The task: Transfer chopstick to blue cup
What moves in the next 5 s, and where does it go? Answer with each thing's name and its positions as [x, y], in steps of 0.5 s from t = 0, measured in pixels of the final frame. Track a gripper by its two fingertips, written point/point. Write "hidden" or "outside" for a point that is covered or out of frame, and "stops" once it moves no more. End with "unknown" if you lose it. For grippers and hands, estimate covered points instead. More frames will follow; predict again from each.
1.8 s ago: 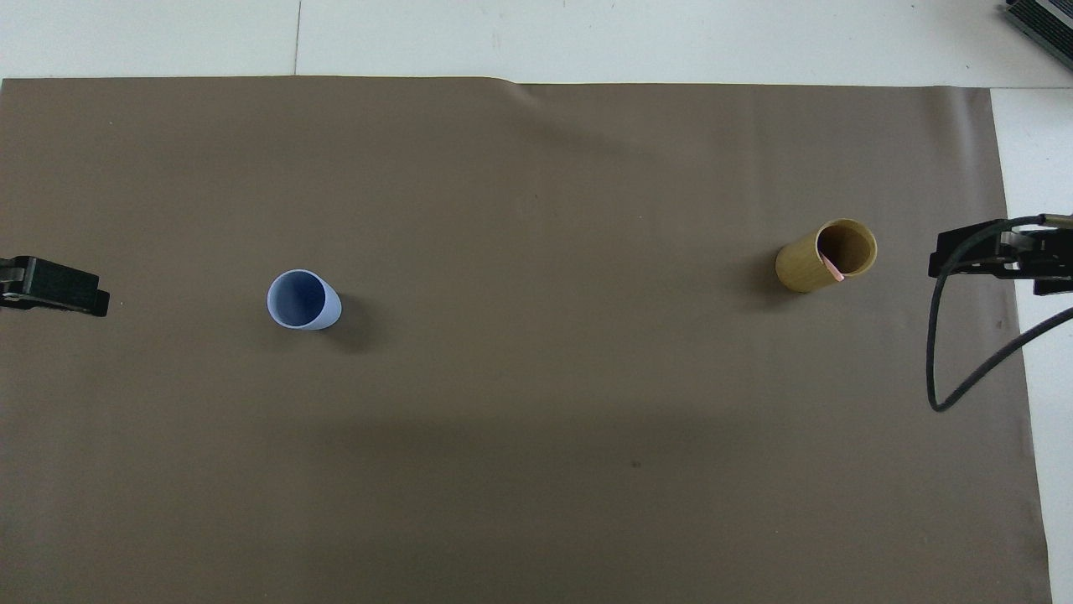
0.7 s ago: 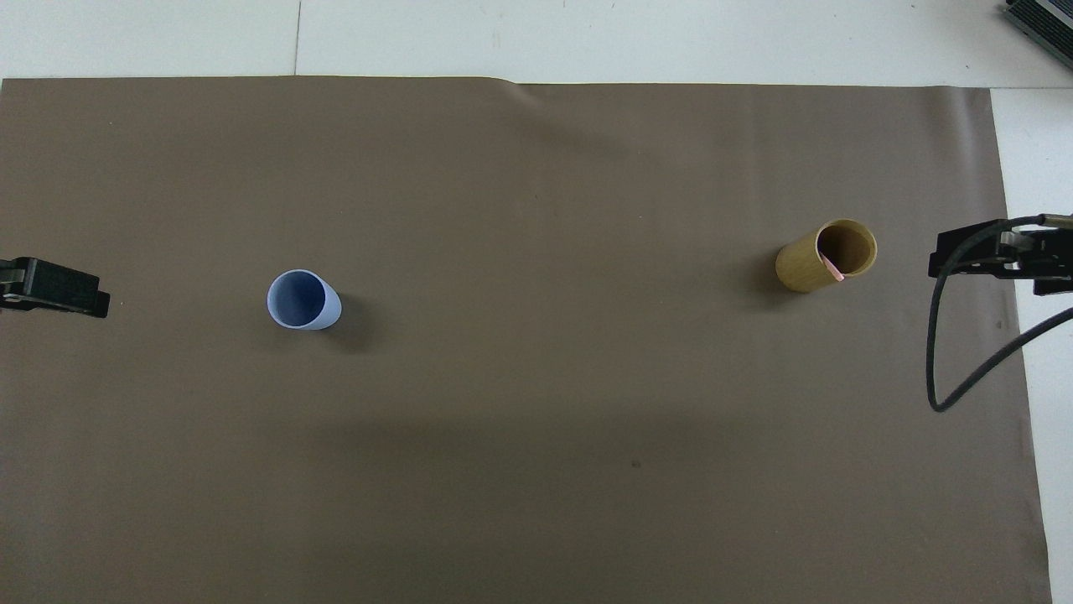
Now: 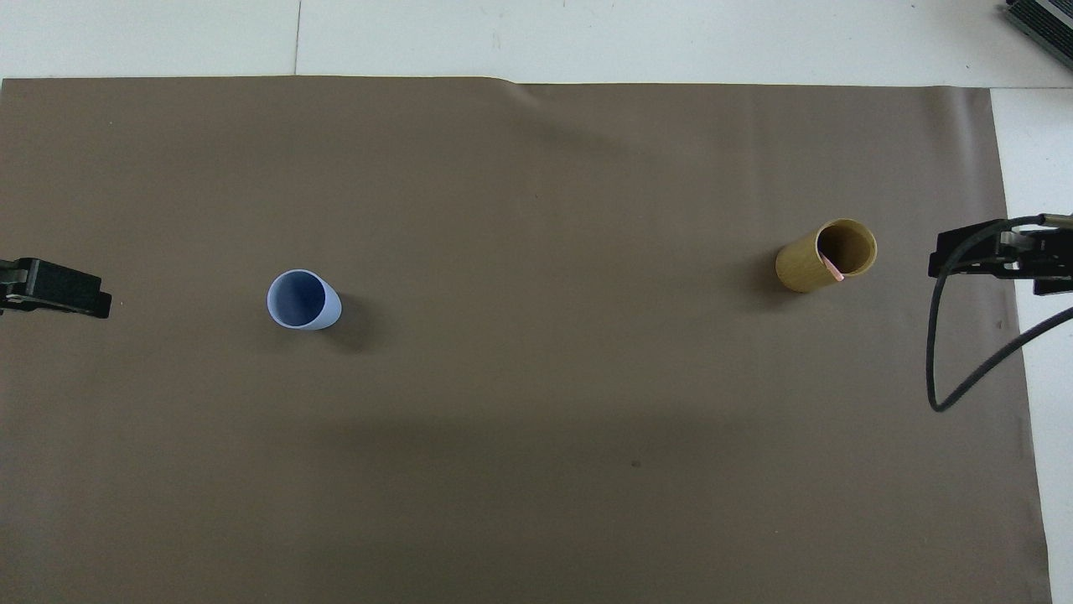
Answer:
blue cup: [303, 300] [303, 300] [303, 300] [303, 300] [303, 300] [300, 298] [326, 282] [426, 277] [518, 296] [558, 315] [568, 305]
robot's left gripper: [101, 305]/[1, 304] [122, 300]/[27, 299] [210, 289]/[134, 294] [280, 284]/[214, 298] [285, 289]/[226, 302] [272, 304]/[261, 306] [280, 285]/[276, 286] [412, 283]/[408, 284] [499, 299]/[495, 300] [532, 318]/[528, 319] [550, 308]/[533, 312]
robot's right gripper: [1039, 280]/[939, 264] [1039, 280]/[939, 264] [1039, 280]/[939, 264] [1039, 280]/[939, 264] [1039, 280]/[939, 264] [1033, 283]/[933, 268] [1032, 281]/[932, 267] [1024, 278]/[926, 264] [1011, 273]/[914, 260] [1005, 268]/[909, 263] [1004, 263]/[909, 266]

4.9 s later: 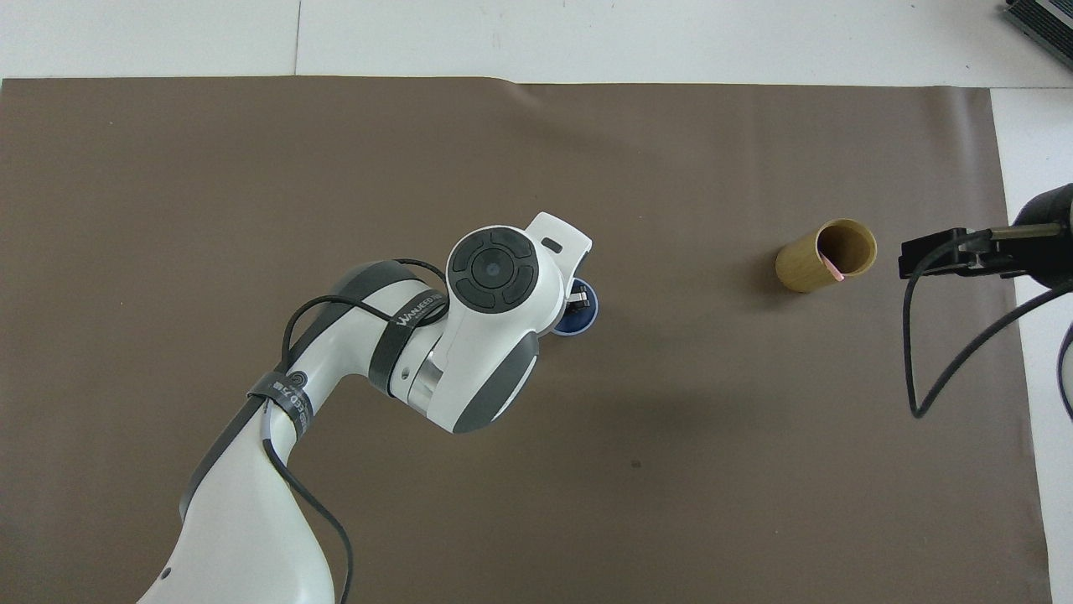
pink chopstick: [827, 262] [827, 262] [827, 262] [827, 262] [825, 255] [835, 241] [853, 237] [766, 264] [646, 316] [595, 336] hidden
tan cylindrical holder: [825, 257] [825, 257] [825, 257] [825, 257] [816, 248] [798, 232] [798, 232] [798, 232] [798, 232] [798, 232] hidden
robot's left gripper: [547, 309]/[538, 312] [559, 304]/[519, 314] [497, 268]/[428, 292] [320, 252]/[245, 264] [182, 259]/[103, 258] [113, 294]/[16, 288] [101, 305]/outside [101, 309]/[0, 301] stops
robot's right gripper: [1003, 264]/[908, 266] [997, 252]/[904, 263] [953, 247]/[872, 260] [866, 267]/[817, 284] [849, 278]/[842, 280] [874, 265]/[866, 268] [913, 255]/[904, 258] [809, 289]/[800, 290] [650, 362]/[641, 361] [613, 359]/[604, 357] [598, 335]/[590, 333]

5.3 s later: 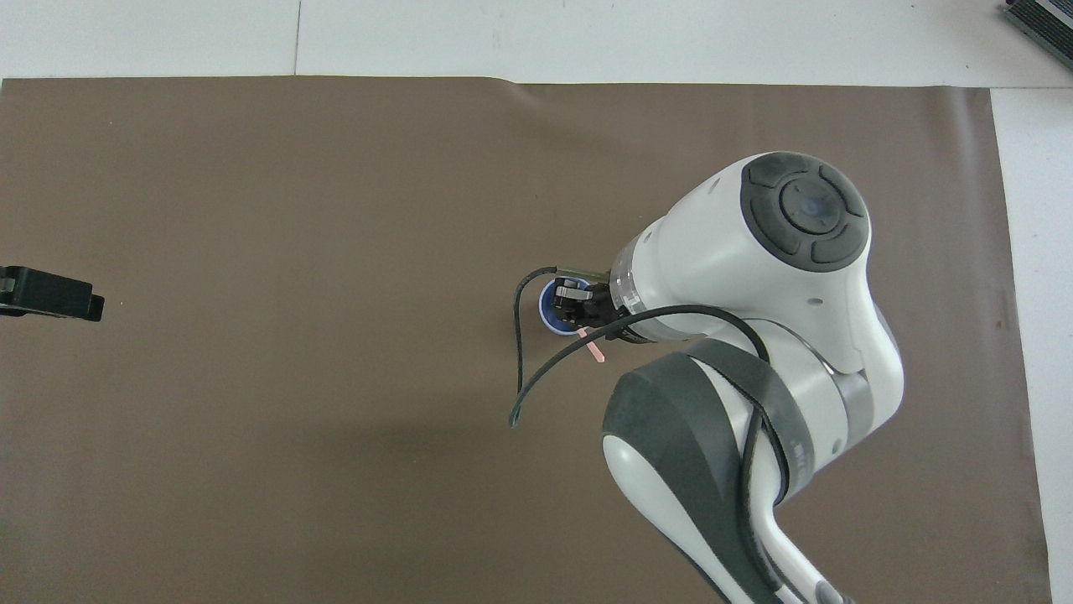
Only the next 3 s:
robot's right gripper: [607, 330]/[579, 323] [703, 292]/[625, 273] [915, 279]/[824, 260] [1003, 299]/[897, 284] [1036, 291]/[930, 279] [1024, 295]/[919, 285] [1020, 298]/[917, 287]

